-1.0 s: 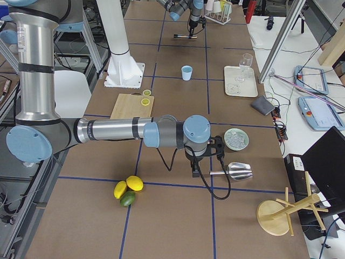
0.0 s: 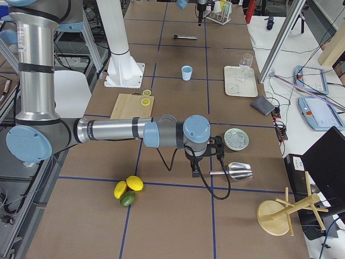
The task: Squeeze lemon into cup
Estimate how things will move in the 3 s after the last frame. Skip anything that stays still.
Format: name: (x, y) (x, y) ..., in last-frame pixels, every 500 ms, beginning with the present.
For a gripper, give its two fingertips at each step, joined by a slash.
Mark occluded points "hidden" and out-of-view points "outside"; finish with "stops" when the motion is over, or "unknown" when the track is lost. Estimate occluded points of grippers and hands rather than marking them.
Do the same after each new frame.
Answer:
robot's left gripper: (199, 22)/(198, 28) (205, 1)/(203, 7) outside stops
robot's right gripper: (193, 153)/(195, 172) (192, 154)/(193, 173) (190, 155)/(192, 174) (189, 156)/(190, 176) stops

